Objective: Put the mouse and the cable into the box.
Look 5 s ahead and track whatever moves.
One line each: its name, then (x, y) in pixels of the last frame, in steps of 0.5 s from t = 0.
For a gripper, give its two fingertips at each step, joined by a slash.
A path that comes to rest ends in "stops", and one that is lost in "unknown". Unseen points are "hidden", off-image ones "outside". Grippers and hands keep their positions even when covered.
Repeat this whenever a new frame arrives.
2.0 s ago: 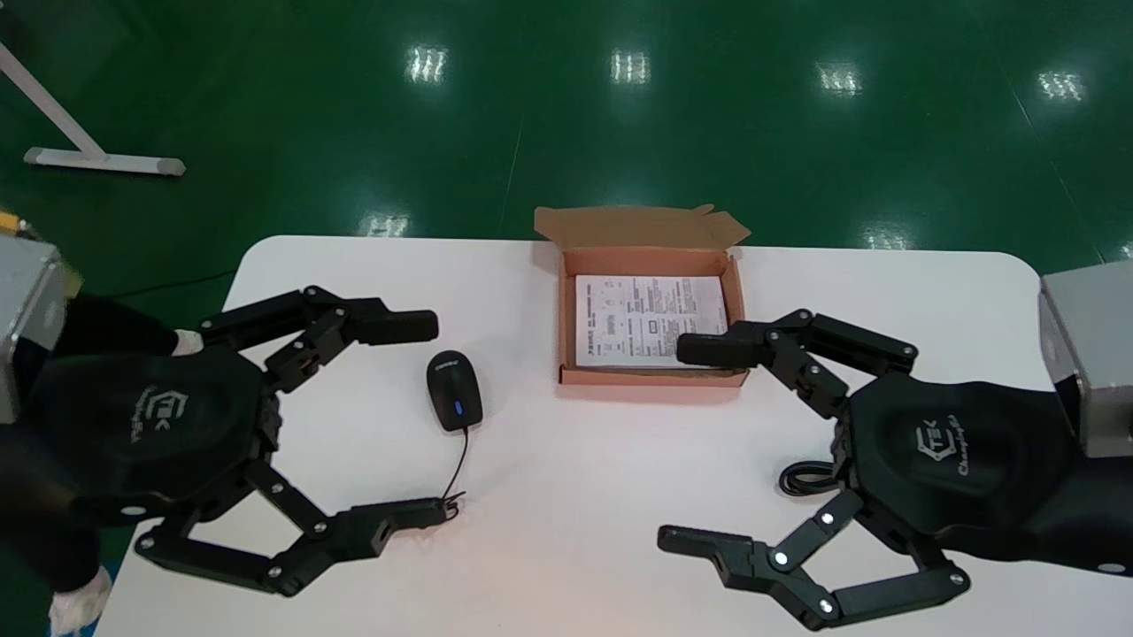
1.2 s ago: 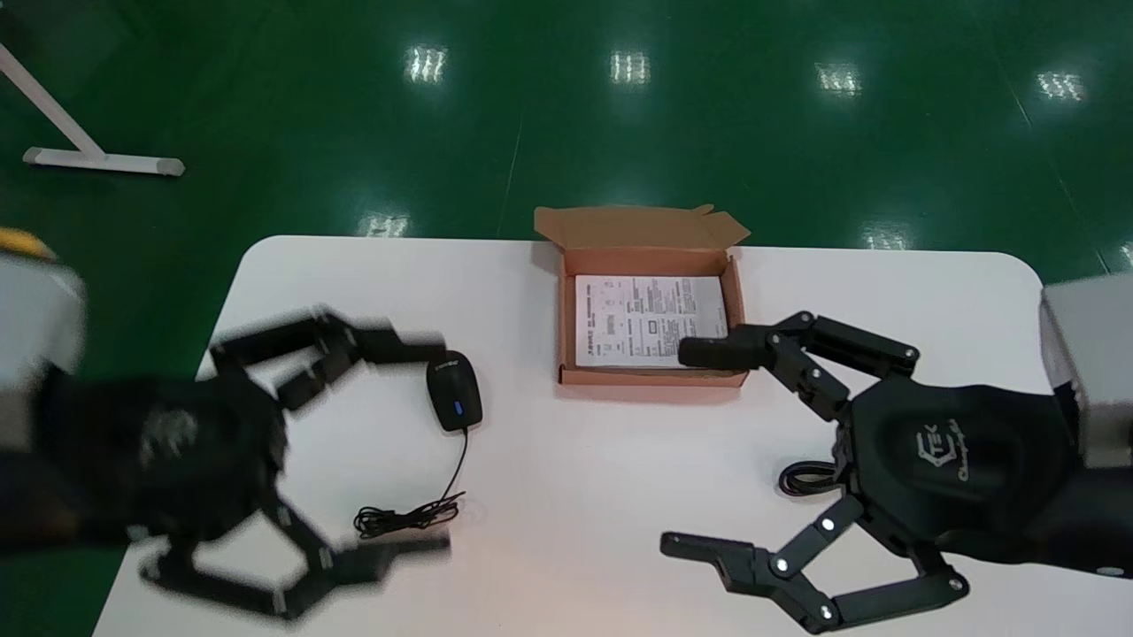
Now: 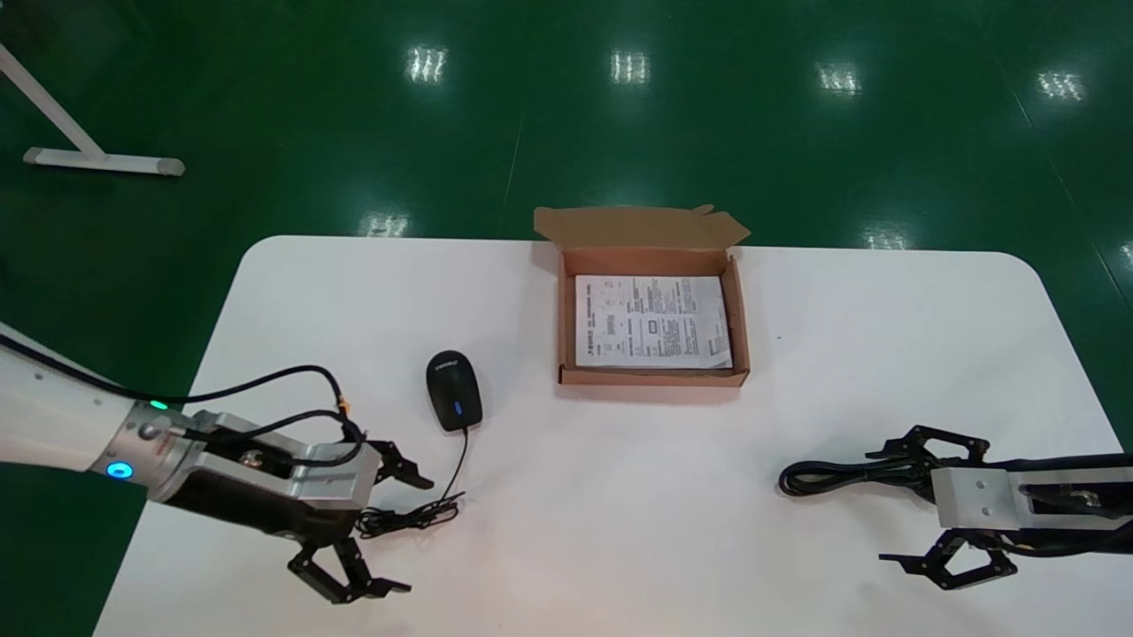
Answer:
black wired mouse: (453, 391) (453, 391) (453, 391) (453, 391) (453, 391) (457, 386) (454, 335) (473, 233) (556, 177) (542, 192) (578, 231)
bundled black power cable: (864, 476) (864, 476) (864, 476) (864, 476) (864, 476) (864, 465) (818, 325) (682, 245) (647, 302) (651, 330) (648, 333)
robot's left gripper: (412, 570)/(435, 489) (394, 564)/(415, 488) (387, 543)/(402, 472) (387, 539)/(401, 470) (396, 529)/(405, 483) (403, 485)/(405, 470) (391, 266)/(391, 255) (438, 115)/(438, 102) (470, 121)/(471, 107) (495, 153)/(496, 140) (546, 202)/(547, 191)
robot's right gripper: (909, 524)/(899, 443) (918, 503)/(909, 429) (910, 484)/(904, 413) (909, 481)/(903, 412) (901, 469)/(897, 425) (899, 414)/(898, 402) (805, 235)/(805, 229) (687, 253)/(687, 247) (680, 295)/(679, 290) (690, 289)/(688, 279) (779, 242)/(782, 216)

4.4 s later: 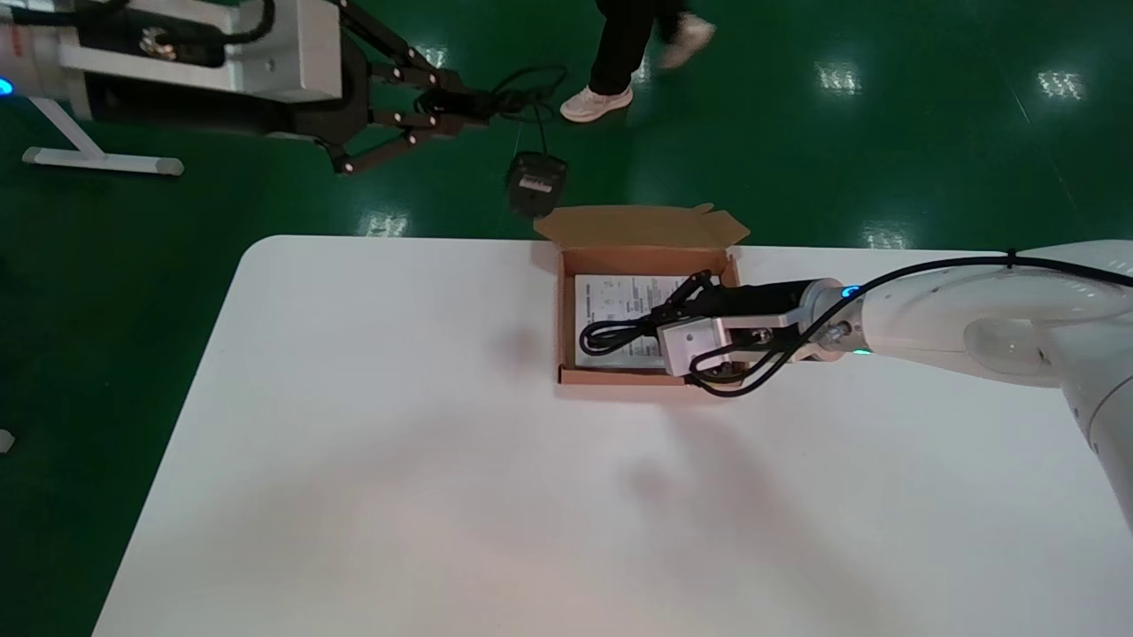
black wired mouse: (535, 184) (571, 223) (607, 262) (643, 301) (642, 301) (637, 292) stops
robot's left gripper: (488, 144)/(489, 132) (536, 194)/(537, 182) (573, 232)/(573, 223) (631, 315)/(631, 306) (628, 339)/(628, 331) (624, 323)/(624, 315) (624, 323)/(625, 313) (623, 329)/(625, 308) (628, 348)/(623, 304) (602, 360)/(577, 282) (500, 426)/(481, 308)
robot's right gripper: (684, 295)/(683, 287) (754, 250)/(755, 229) (898, 220)/(910, 174) (1029, 248)/(1056, 173) outside outside outside outside (1063, 268)/(1103, 186) (890, 256)/(934, 174) (742, 366)/(769, 260)

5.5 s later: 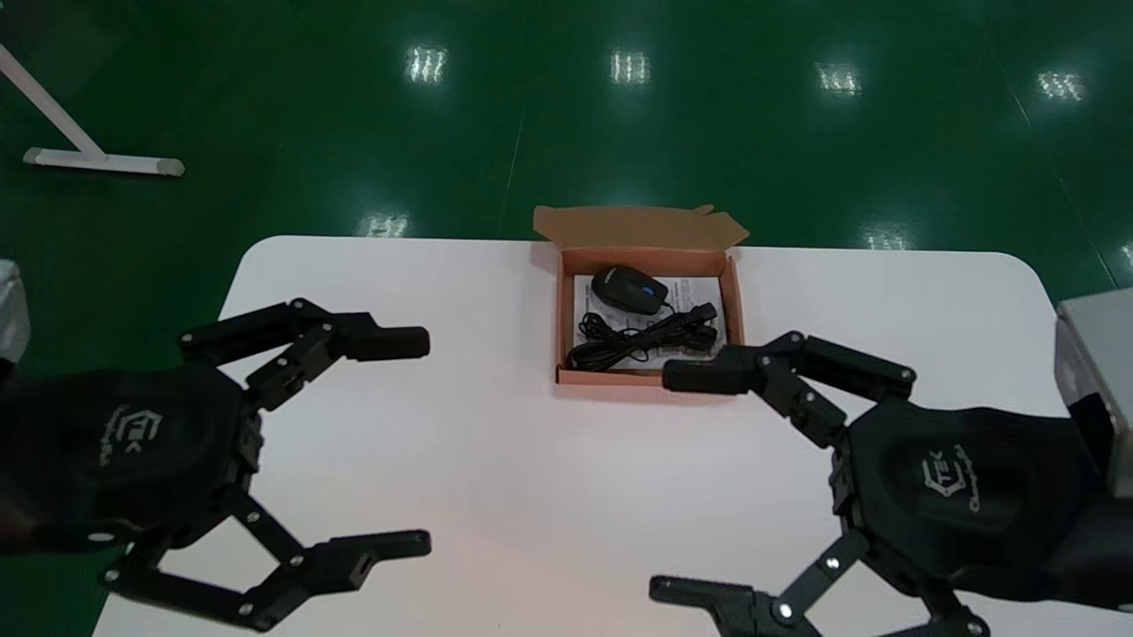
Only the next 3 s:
robot's left gripper: (430, 533)/(431, 375) (438, 519)/(436, 366) (441, 512)/(438, 362) stops
robot's right gripper: (703, 526)/(707, 369) (706, 502)/(713, 354) (707, 491)/(716, 348) stops

